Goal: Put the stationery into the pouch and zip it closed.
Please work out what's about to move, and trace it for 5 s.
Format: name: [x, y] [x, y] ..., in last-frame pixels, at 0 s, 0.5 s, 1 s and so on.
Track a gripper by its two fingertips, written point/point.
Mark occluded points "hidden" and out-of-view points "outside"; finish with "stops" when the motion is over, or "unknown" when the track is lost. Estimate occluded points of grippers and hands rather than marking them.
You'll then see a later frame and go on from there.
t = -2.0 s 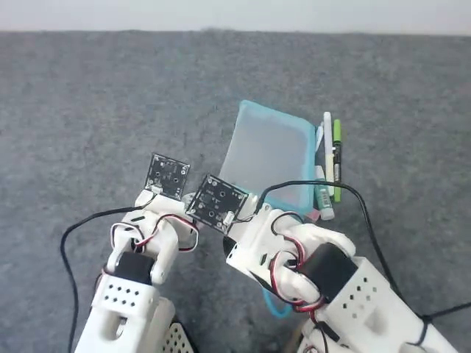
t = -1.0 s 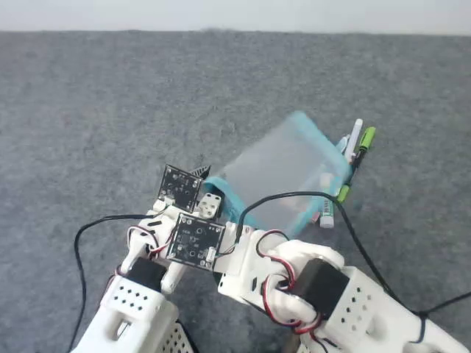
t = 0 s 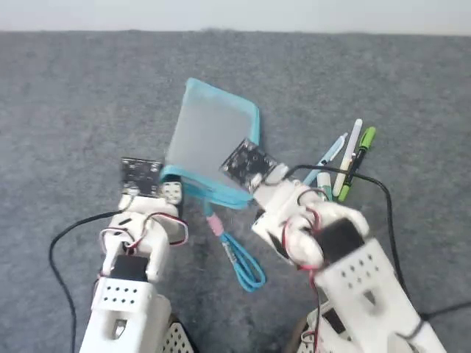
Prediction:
blue mesh zipper pouch: [213, 143] [224, 152] [220, 148] [216, 145] [214, 142] stops
right gripper: [258, 218]/[275, 202] [235, 221]/[253, 206] [227, 223]/[241, 212] [220, 225]/[229, 218] [247, 204]/[256, 198] [269, 190]/[277, 184] [280, 183]/[289, 178] [291, 177]/[299, 173] [295, 172]/[303, 167] [298, 174]/[310, 168] [294, 187]/[312, 177]

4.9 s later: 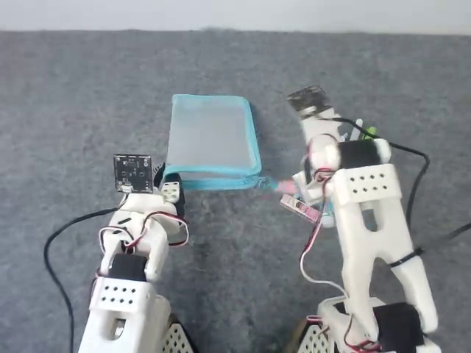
left gripper: [165, 163]/[171, 168] [165, 163]/[171, 168] [165, 163]/[171, 168] [165, 163]/[171, 168] [165, 163]/[171, 168] [165, 163]/[171, 168] [165, 162]/[171, 168] [167, 162]/[173, 168] [173, 166]/[179, 171] [179, 169]/[185, 175] [184, 171]/[190, 177]
right gripper: [300, 185]/[318, 176] [271, 193]/[290, 181] [249, 205]/[266, 191] [256, 194]/[271, 182] [261, 195]/[274, 184] [262, 199]/[272, 189] [255, 192]/[263, 186] [255, 175]/[263, 169] [259, 154]/[267, 149] [263, 134]/[271, 130] [266, 122]/[274, 119]

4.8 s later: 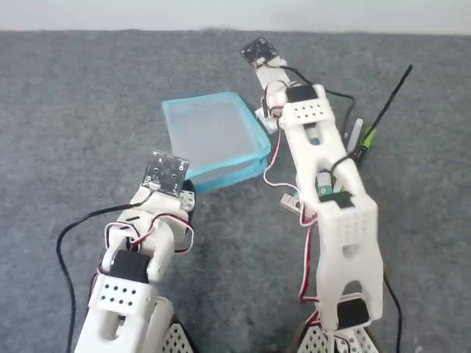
blue mesh zipper pouch: [217, 141] [222, 146] [227, 151] [225, 150] [220, 148] stops
green and black highlighter: [357, 164] [357, 164] [357, 164] hidden hidden hidden hidden [356, 165] [358, 164] [332, 166] [277, 192]
left gripper: [183, 171]/[189, 176] [185, 172]/[190, 177] [186, 173]/[192, 178] [180, 171]/[186, 177] [173, 169]/[179, 175] [172, 168]/[178, 174] stops
right gripper: [265, 122]/[273, 118] [268, 123]/[276, 119] [271, 124]/[280, 120] [301, 149]/[315, 145] [338, 179]/[359, 175] [341, 176]/[361, 173] [344, 172]/[363, 171] [347, 168]/[364, 168] [352, 168]/[363, 169] [333, 179]/[341, 177] [291, 215]/[299, 209]

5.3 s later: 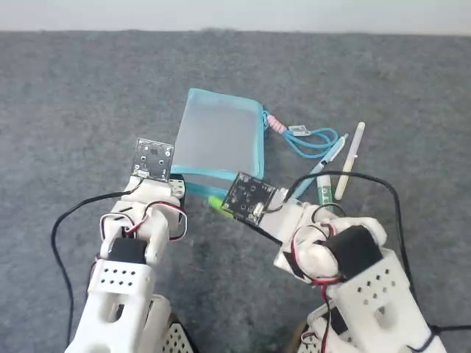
blue mesh zipper pouch: [219, 146] [221, 146] [230, 144] [239, 142] [234, 139] [234, 140] [224, 142] stops
green and black highlighter: [255, 227] [256, 208] [250, 184] [242, 163] hidden hidden [227, 130] stops
left gripper: [171, 165]/[177, 171] [175, 166]/[181, 171] [190, 168]/[196, 173] [209, 169]/[215, 175] [209, 167]/[214, 173] [196, 165]/[202, 171] [178, 165]/[184, 170] stops
right gripper: [278, 247]/[284, 239] [268, 226]/[275, 219] [255, 200]/[263, 194] [243, 175]/[251, 169] [237, 164]/[248, 158] [253, 162]/[269, 155] [311, 157]/[329, 155] [330, 166]/[350, 166] [334, 168]/[354, 170] [341, 169]/[354, 171] [343, 170]/[352, 171]

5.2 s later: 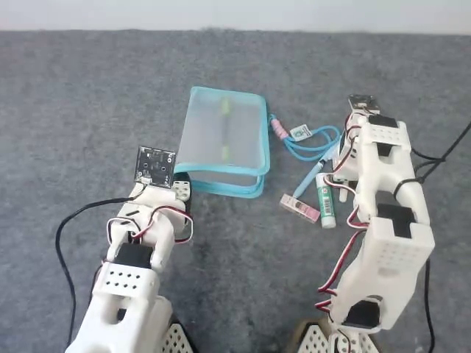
blue mesh zipper pouch: [224, 142] [224, 142] [224, 142] [224, 142] [224, 142] [224, 142] [224, 142] [224, 142] [212, 134] [207, 128] [209, 132]
green and black highlighter: [226, 130] [226, 130] [226, 130] [226, 130] [226, 130] [226, 130] [226, 130] [226, 130] [209, 124] hidden [202, 123]
white and cream pen: [349, 162] [344, 161] [325, 165] [283, 196] [267, 211] [268, 213] [263, 208] [255, 171] [237, 140] [214, 125] [215, 129]
right gripper: [343, 170]/[352, 171] [341, 179]/[350, 179] [326, 192]/[335, 190] [294, 218]/[301, 212] [285, 232]/[291, 224] [288, 234]/[294, 226] [278, 226]/[285, 218] [266, 192]/[273, 186] [239, 157]/[248, 152] [213, 146]/[227, 140] [229, 143]/[247, 137]

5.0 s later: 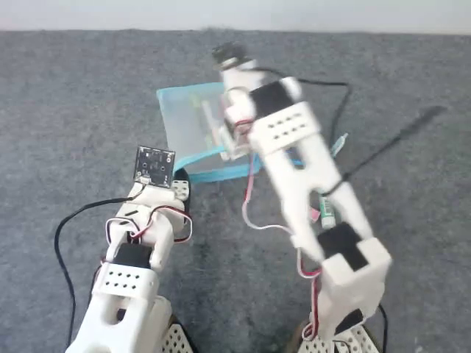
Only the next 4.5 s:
light blue pen: [321, 165] [321, 165] [321, 165] [321, 165] [320, 165] [323, 160] [350, 158] [375, 182] [386, 199] [386, 201]
right gripper: [229, 143]/[247, 137] [288, 163]/[307, 159] [322, 171]/[341, 170] [316, 164]/[335, 164] [312, 157]/[329, 159] [319, 154]/[328, 156] [344, 149]/[354, 150] [370, 176]/[380, 177] [387, 198]/[402, 206] [378, 218]/[396, 225]

